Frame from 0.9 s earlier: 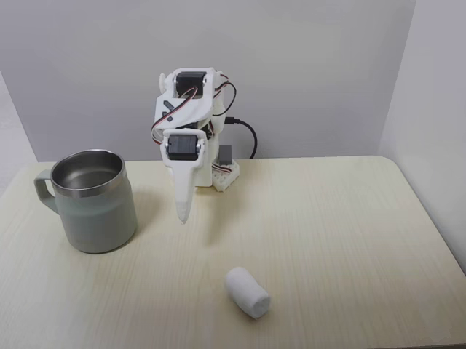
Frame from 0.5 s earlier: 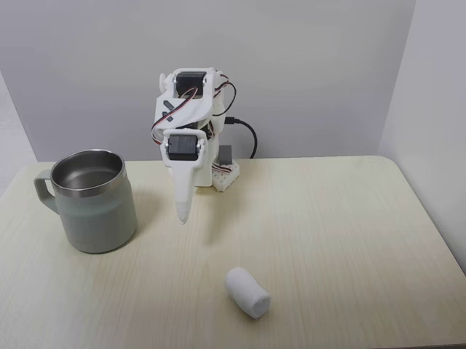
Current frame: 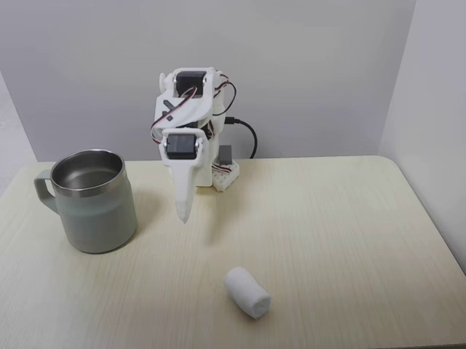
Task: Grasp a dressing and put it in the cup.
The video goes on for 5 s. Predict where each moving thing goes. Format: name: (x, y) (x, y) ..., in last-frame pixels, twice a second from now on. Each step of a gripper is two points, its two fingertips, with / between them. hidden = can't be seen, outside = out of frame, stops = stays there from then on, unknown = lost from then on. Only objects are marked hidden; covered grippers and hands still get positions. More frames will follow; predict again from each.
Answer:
white gauze roll: (248, 292) (248, 292) (248, 292) (248, 292) (245, 296) (246, 295) (231, 279) (157, 228) (83, 177) (70, 152) (85, 153)
white robot gripper: (184, 223)/(186, 217) (189, 191)/(215, 194) (221, 257)/(254, 236) (214, 302)/(249, 270) (224, 320)/(254, 283) (236, 311)/(251, 286) (224, 292)/(235, 269) (151, 242)/(163, 220) (79, 192)/(91, 170) (69, 166)/(79, 149) (83, 168)/(92, 150)

